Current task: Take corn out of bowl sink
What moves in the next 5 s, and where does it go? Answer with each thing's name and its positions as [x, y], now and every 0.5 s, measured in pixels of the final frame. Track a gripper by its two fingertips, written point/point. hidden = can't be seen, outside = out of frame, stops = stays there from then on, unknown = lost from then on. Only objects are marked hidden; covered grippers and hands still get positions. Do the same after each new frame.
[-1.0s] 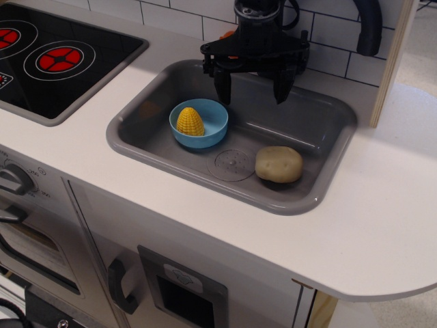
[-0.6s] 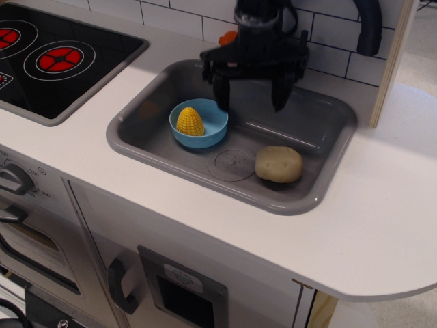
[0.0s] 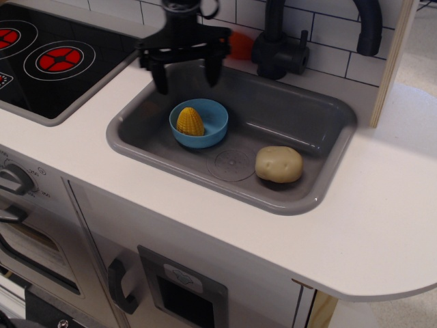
yellow toy corn: [190, 123] [190, 123] [192, 120] [193, 119] [195, 118] [198, 95] [212, 118] [228, 155] [237, 177] [233, 180] [233, 180]
black robot gripper: [163, 94]/[212, 86] [169, 112]/[216, 108] [173, 123]/[216, 121] [176, 123]/[213, 120] [179, 122]/[210, 119] [181, 101]/[214, 94] [193, 122]/[229, 115] [209, 159]/[246, 158] [217, 182]/[255, 185] [205, 166]/[257, 170] [197, 141]/[253, 143]

